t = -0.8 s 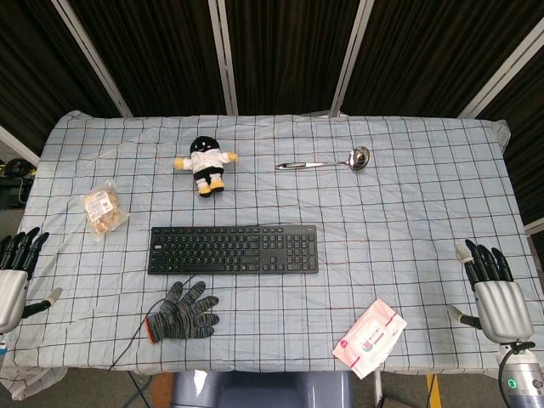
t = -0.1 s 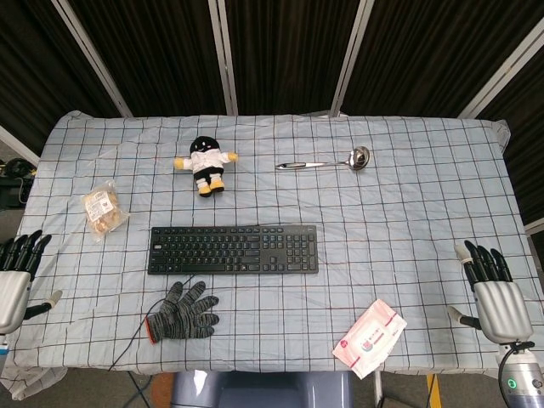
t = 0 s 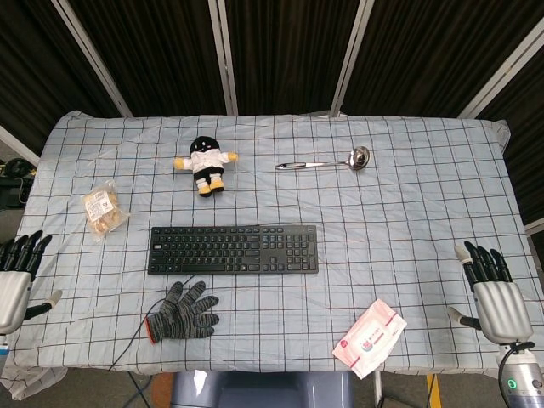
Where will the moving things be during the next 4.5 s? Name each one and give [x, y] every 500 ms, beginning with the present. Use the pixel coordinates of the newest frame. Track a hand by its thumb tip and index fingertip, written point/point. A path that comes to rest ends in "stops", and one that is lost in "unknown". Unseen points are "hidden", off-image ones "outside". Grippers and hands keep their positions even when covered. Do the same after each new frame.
left robot hand: [60, 292]/[50, 236] [67, 275]/[81, 237] [106, 274]/[122, 245] [140, 272]/[156, 249] [145, 272]/[159, 248] [149, 271]/[162, 247] [149, 273]/[160, 249] [134, 259]/[148, 224] [65, 301]/[58, 241] [66, 303]/[57, 243]

